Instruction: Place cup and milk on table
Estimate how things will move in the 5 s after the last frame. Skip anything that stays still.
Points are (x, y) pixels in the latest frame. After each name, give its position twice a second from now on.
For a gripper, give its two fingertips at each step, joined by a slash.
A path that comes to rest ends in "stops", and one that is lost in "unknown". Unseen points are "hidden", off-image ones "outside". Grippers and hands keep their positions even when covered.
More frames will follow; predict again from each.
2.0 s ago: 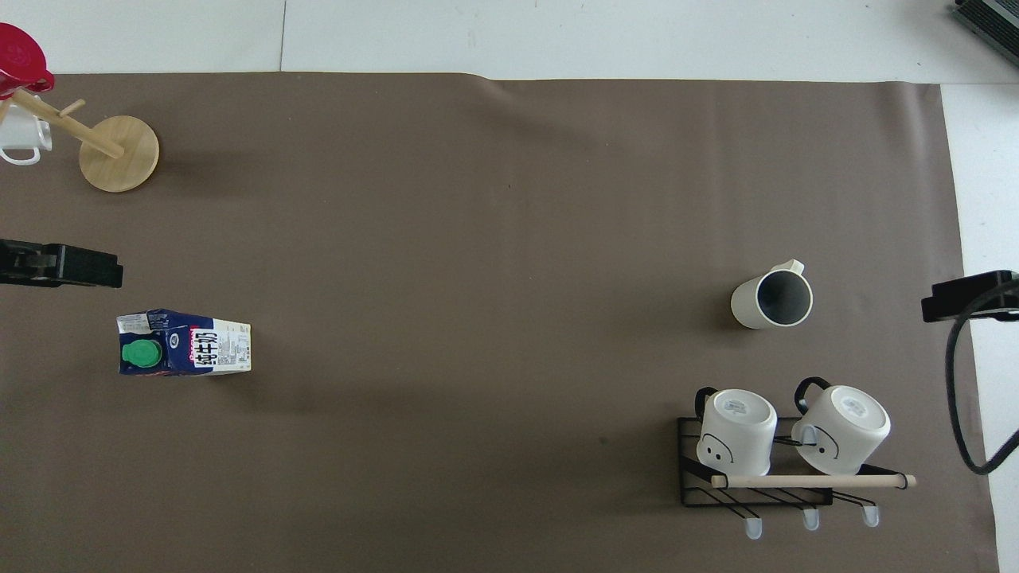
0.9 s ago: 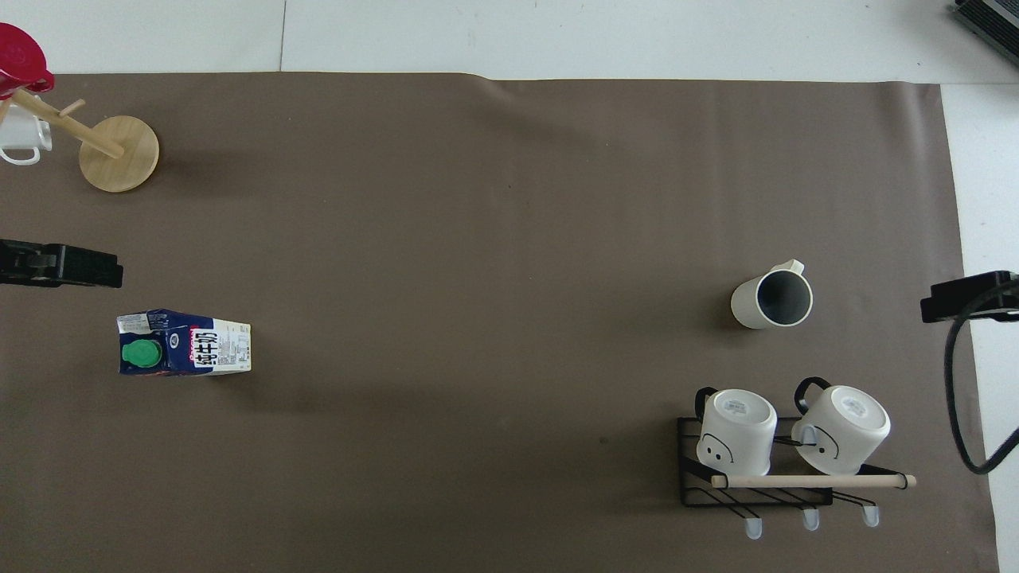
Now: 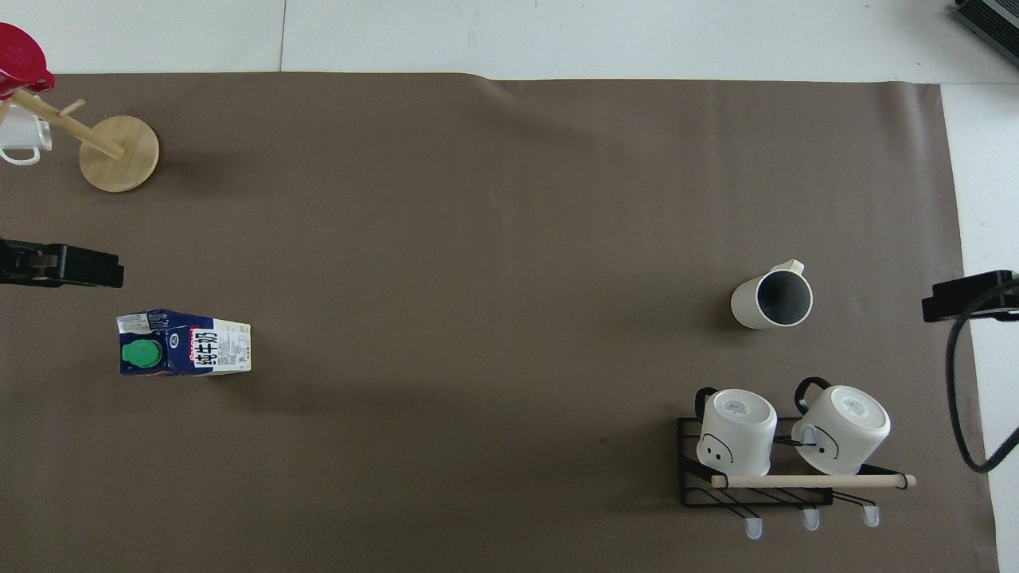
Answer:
robot's right gripper: outside/(932, 309) outside/(942, 307) outside/(947, 303) outside/(925, 312) (981, 296)/(891, 295) (885, 290)/(808, 292) (832, 289)/(765, 292) (794, 284)/(733, 288) (776, 294)/(718, 300) (777, 300)/(721, 306) (752, 303)/(741, 305)

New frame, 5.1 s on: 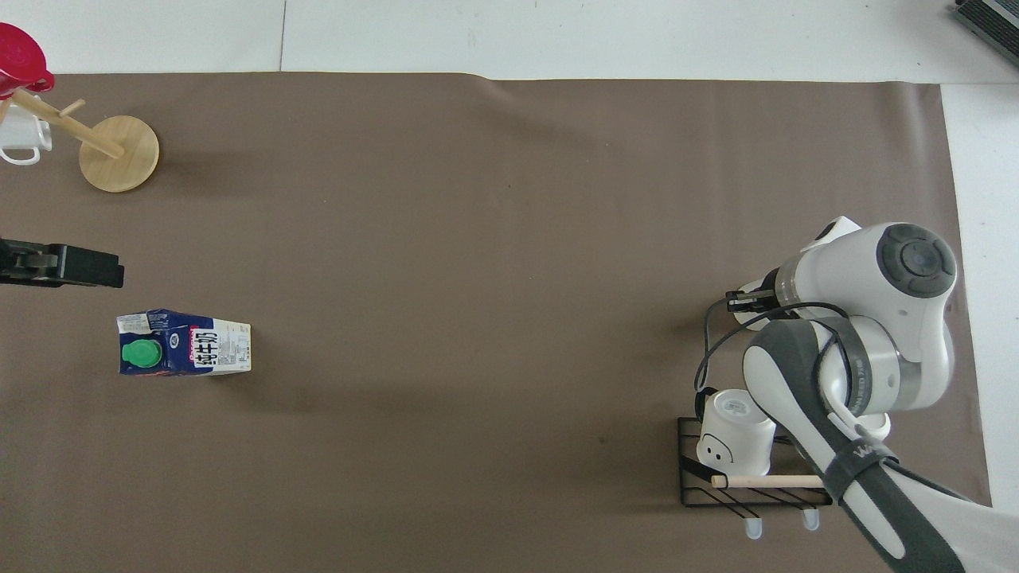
cream cup with dark interior: (772, 298) (772, 296) (767, 283) (715, 278) hidden hidden hidden hidden hidden hidden hidden
robot's left gripper: (112, 274)/(18, 272) (112, 274)/(18, 272) (112, 276)/(18, 273) (110, 282)/(16, 280) (99, 294)/(6, 295) (107, 308)/(16, 309) (140, 310)/(56, 310) (159, 326)/(79, 327) (171, 343)/(95, 343) (179, 348)/(104, 348) (179, 346)/(106, 344)
robot's right gripper: (748, 303)/(746, 304) (747, 298)/(744, 298) (753, 278)/(750, 278) (692, 272)/(689, 272) (607, 298)/(604, 298) (529, 316)/(526, 316) (522, 324)/(519, 324) (519, 324)/(516, 324) (520, 328)/(517, 328) (520, 328)/(517, 328) (536, 326)/(497, 325)

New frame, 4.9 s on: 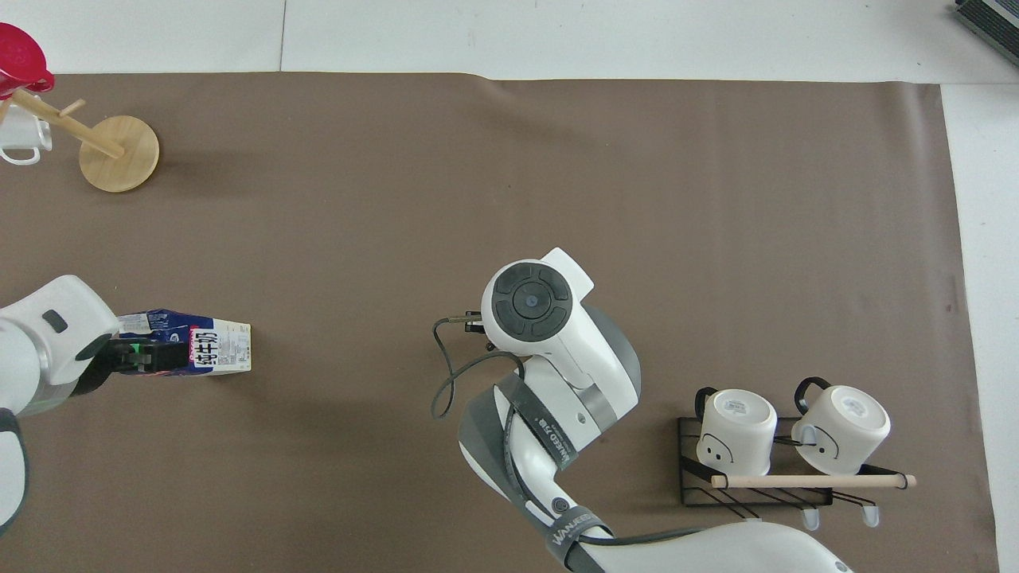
blue and white milk carton: (185, 344) (185, 344) (185, 344) (185, 344) (185, 344) (182, 343) (183, 333) (232, 324) (310, 323) (386, 328) (418, 321)
robot's left gripper: (179, 347)/(107, 345) (183, 343)/(111, 341) (188, 340)/(117, 332) (190, 342)/(119, 335) (187, 343)/(127, 337) (181, 343)/(134, 338) (172, 331)/(129, 328) (230, 322)/(185, 323) (312, 312)/(266, 316) (387, 319)/(344, 323) (430, 315)/(390, 321)
robot's right gripper: (530, 327)/(504, 326) (552, 312)/(489, 309) (632, 292)/(561, 285) (772, 281)/(696, 276) (889, 287)/(810, 277) (932, 283)/(850, 271) outside/(926, 264) outside/(945, 271) outside/(943, 289) outside/(936, 296) outside/(946, 300)

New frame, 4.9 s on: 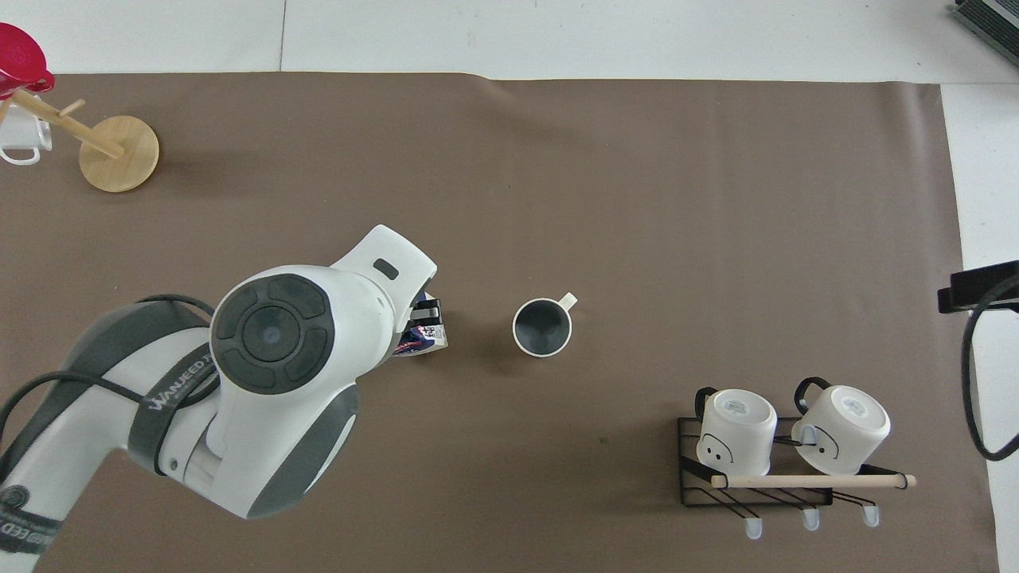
blue and white milk carton: (409, 323) (441, 315) hidden hidden hidden (441, 314) stops
robot's left gripper: (413, 312)/(372, 318) (450, 315)/(411, 321) (454, 312)/(414, 315) (457, 314)/(411, 314) (467, 315)/(399, 314) (471, 308)/(400, 311) (428, 289)/(350, 298) (328, 273)/(241, 276) (209, 269)/(115, 277) (165, 280)/(69, 287) (136, 294)/(37, 302)

